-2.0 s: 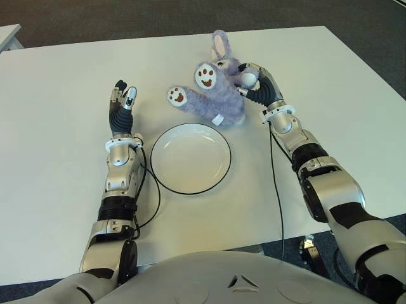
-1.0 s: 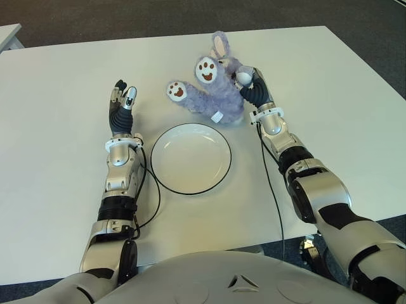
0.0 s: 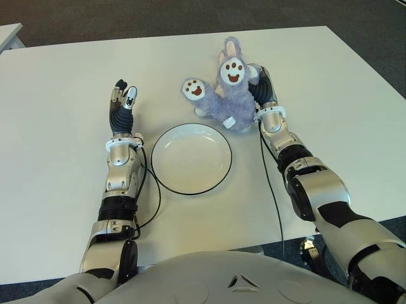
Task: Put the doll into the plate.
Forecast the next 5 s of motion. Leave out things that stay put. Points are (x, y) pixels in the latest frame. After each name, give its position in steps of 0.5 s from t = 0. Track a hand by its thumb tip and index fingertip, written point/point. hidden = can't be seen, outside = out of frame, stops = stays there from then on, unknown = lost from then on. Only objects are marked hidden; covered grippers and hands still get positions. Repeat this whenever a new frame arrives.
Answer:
purple plush rabbit: (227, 94) (228, 94) (229, 94) (229, 92) (230, 89) (231, 85) (232, 77) (233, 75) (233, 70) (234, 65) (233, 61)
right robot hand: (243, 82)/(242, 73) (245, 80)/(244, 71) (247, 79)/(245, 69) (249, 74)/(247, 66) (251, 69)/(248, 62) (252, 62)/(250, 56) (256, 55)/(252, 47) (256, 53)/(253, 44) (257, 46)/(254, 37) (259, 39)/(255, 30) (258, 31)/(255, 21)

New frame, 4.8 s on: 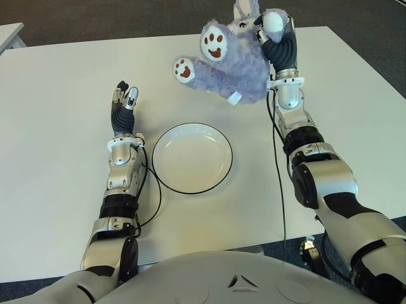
purple plush rabbit: (233, 61) (232, 60) (230, 60) (225, 66) (221, 71) (216, 77) (212, 81) (207, 87) (205, 90) (199, 96) (196, 101)
right robot hand: (259, 32)/(256, 23) (258, 30)/(254, 19) (257, 28)/(253, 16) (251, 32)/(246, 20) (244, 39)/(240, 27) (239, 46)/(233, 34) (234, 51)/(228, 39) (228, 57)/(223, 45) (225, 61)/(219, 49) (218, 67)/(212, 55) (215, 72)/(209, 61)

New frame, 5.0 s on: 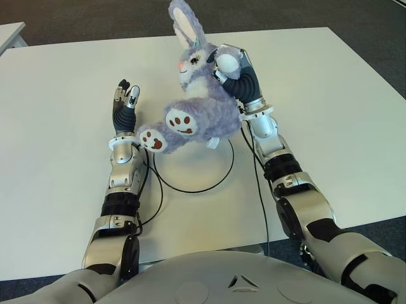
purple plush rabbit: (196, 101) (193, 106) (190, 111) (188, 118) (187, 124) (186, 129) (185, 135) (184, 138) (183, 139) stops
right robot hand: (215, 72)/(209, 61) (209, 77)/(203, 66) (204, 82)/(197, 71) (201, 88)/(193, 77) (197, 94)/(190, 84) (195, 101)/(188, 91) (194, 108)/(185, 98) (192, 112)/(184, 103) (190, 114)/(182, 105) (189, 115)/(181, 107) (188, 118)/(180, 110)

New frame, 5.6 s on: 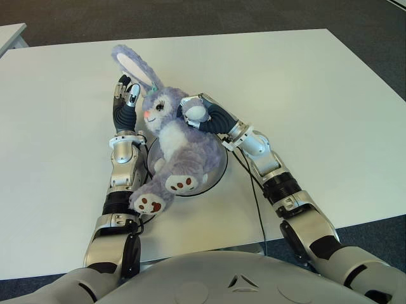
right robot hand: (188, 122)/(179, 115) (188, 122)/(179, 114) (188, 122)/(177, 110) (186, 124)/(175, 103) (184, 125)/(176, 94) (182, 126)/(176, 86) (182, 122)/(178, 78) (185, 116)/(181, 68) (187, 110)/(183, 56) (188, 103)/(187, 46) (192, 97)/(192, 36)

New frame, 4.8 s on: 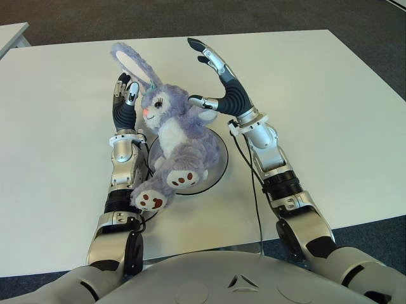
right robot hand: (189, 99)/(188, 40) (196, 93)/(198, 30) (208, 86)/(209, 23) (218, 77)/(223, 17) (220, 73)/(234, 16) (219, 67)/(237, 16) (222, 63)/(240, 22) (225, 60)/(244, 27) (228, 63)/(247, 38) (229, 66)/(248, 46) (227, 72)/(248, 54)

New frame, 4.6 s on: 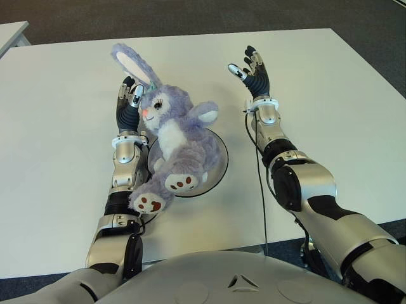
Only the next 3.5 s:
right robot hand: (229, 67)/(249, 47) (227, 73)/(247, 56) (225, 80)/(245, 64) (223, 85)/(242, 70) (224, 85)/(243, 70) (224, 85)/(244, 70) (226, 85)/(244, 70) (227, 83)/(244, 69)

